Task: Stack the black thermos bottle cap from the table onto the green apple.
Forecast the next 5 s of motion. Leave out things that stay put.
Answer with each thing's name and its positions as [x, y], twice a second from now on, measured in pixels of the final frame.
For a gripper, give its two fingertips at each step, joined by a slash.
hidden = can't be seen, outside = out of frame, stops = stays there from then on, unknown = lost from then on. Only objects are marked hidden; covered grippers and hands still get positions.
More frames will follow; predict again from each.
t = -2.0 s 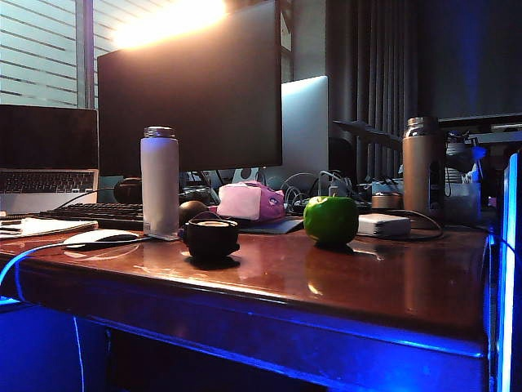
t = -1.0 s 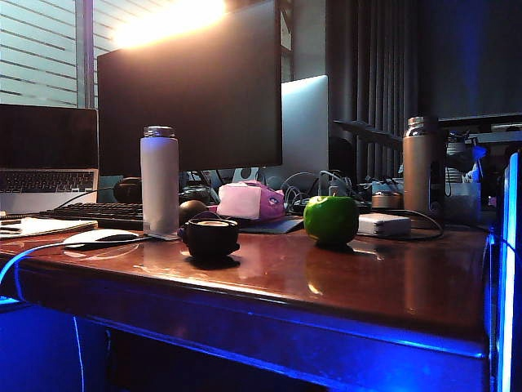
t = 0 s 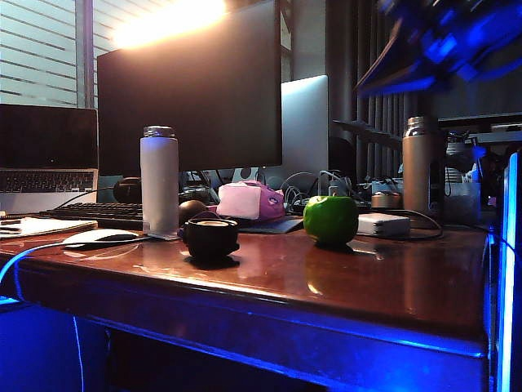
black thermos bottle cap: [212, 239] [212, 239] [212, 239] [212, 239] [212, 239] [212, 239] [212, 239] [210, 239] [219, 236] [268, 186] [319, 129]
robot's right gripper: [363, 88]/[366, 90] [300, 106]/[302, 107] [253, 104]/[292, 122] [226, 172]/[267, 178] [195, 210]/[234, 205] [191, 232]/[229, 221] [185, 248]/[224, 235] [189, 246]/[219, 235] [191, 246]/[221, 237] [226, 158]/[259, 151] [300, 123]/[332, 116]

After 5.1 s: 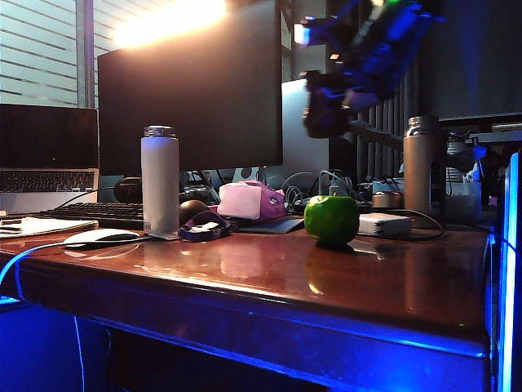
black thermos bottle cap: [326, 122] [352, 132] [343, 168] [338, 171] [331, 174] [335, 180] [334, 180] [334, 180] [333, 180] stops
robot's right gripper: [306, 124]/[338, 117] [333, 129]/[362, 128] [327, 168]/[355, 169] [323, 168]/[350, 169] [316, 175]/[343, 175] [320, 183]/[348, 182] [318, 182]/[345, 182] [317, 183]/[344, 183] [317, 184]/[346, 184] [316, 184]/[347, 184] [315, 187]/[351, 187]

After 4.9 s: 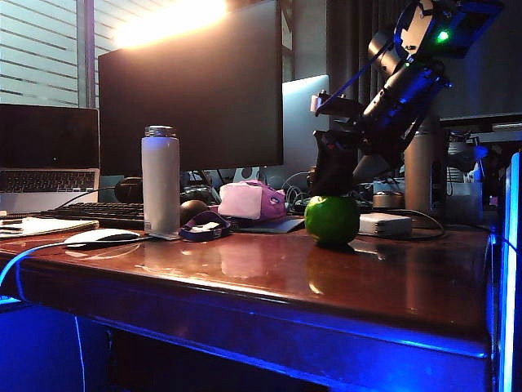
robot's right gripper: [315, 187]/[351, 187] [316, 172]/[352, 172] [332, 108]/[356, 110] outside outside outside outside outside outside stops

